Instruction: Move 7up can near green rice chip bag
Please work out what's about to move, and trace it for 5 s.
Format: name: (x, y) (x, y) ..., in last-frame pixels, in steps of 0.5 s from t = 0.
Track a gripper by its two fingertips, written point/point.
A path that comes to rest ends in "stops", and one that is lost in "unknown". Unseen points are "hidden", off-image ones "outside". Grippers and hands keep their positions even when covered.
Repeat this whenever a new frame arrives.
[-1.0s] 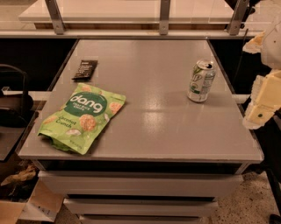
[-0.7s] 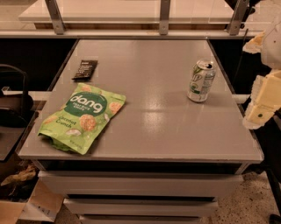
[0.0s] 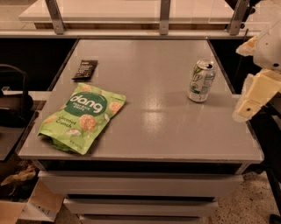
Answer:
7up can: (202, 81) (202, 81) (202, 81) (202, 81) (202, 81) (202, 81) (202, 81) (201, 82) (199, 82) (199, 79) (196, 70)
robot gripper: (238, 118)/(238, 51) (228, 113)/(235, 55) (222, 110)/(235, 60) (217, 105)/(235, 60) (212, 101)/(231, 58) (207, 98)/(225, 56) (199, 98)/(215, 56) (194, 97)/(209, 61) (191, 89)/(202, 68) (191, 86)/(202, 65) (188, 78)/(200, 56)

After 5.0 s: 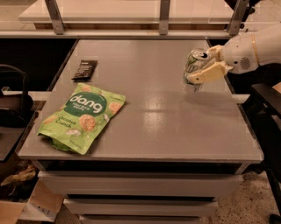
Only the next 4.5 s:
7up can: (196, 70) (193, 72) (184, 78) (161, 90) (134, 102) (126, 105) (118, 107) (114, 110) (117, 112) (117, 112)
robot gripper: (188, 78)/(200, 56) (185, 81)/(196, 58) (178, 87)/(187, 63) (155, 100)/(163, 74) (130, 113)/(134, 84) (123, 116)/(126, 86) (115, 118)/(117, 87) (116, 123)/(111, 86) (130, 133)/(108, 79) (133, 133)/(109, 78)

